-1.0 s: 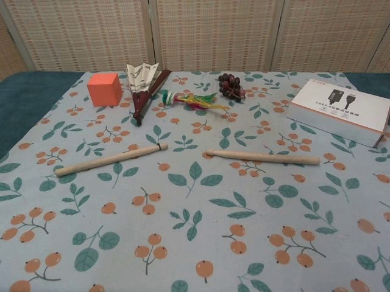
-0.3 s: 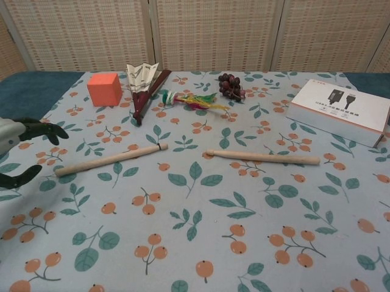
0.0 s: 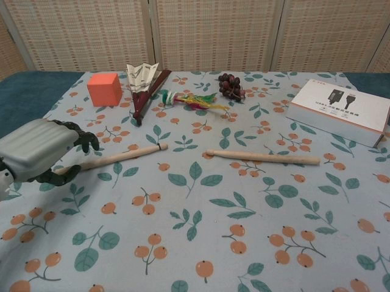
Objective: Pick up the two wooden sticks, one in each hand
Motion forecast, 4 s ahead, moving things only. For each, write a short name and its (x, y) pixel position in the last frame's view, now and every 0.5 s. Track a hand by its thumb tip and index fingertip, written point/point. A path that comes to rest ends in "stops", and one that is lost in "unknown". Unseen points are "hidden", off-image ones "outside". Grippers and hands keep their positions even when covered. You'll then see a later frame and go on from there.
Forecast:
wooden drumstick with black band: (111, 160) (111, 160) (108, 160) (115, 134) (85, 126) (82, 131) (74, 127) (85, 113) (123, 99)
plain wooden drumstick: (263, 157) (263, 157) (263, 157) (263, 157) (263, 157) (263, 161) (264, 164) (229, 127) (186, 108)
left robot hand: (79, 167)/(97, 148) (88, 171)/(104, 153) (89, 170)/(96, 158) (90, 150)/(99, 136) (61, 142)/(71, 127) (57, 146)/(67, 132) (51, 142)/(60, 128) (62, 132)/(70, 117) (93, 123)/(102, 107)
right robot hand: outside outside outside (388, 129)/(361, 97) (309, 162)/(291, 143) (288, 167)/(281, 157) (289, 168)/(283, 159) (260, 142)/(255, 130) (222, 126)/(218, 114)

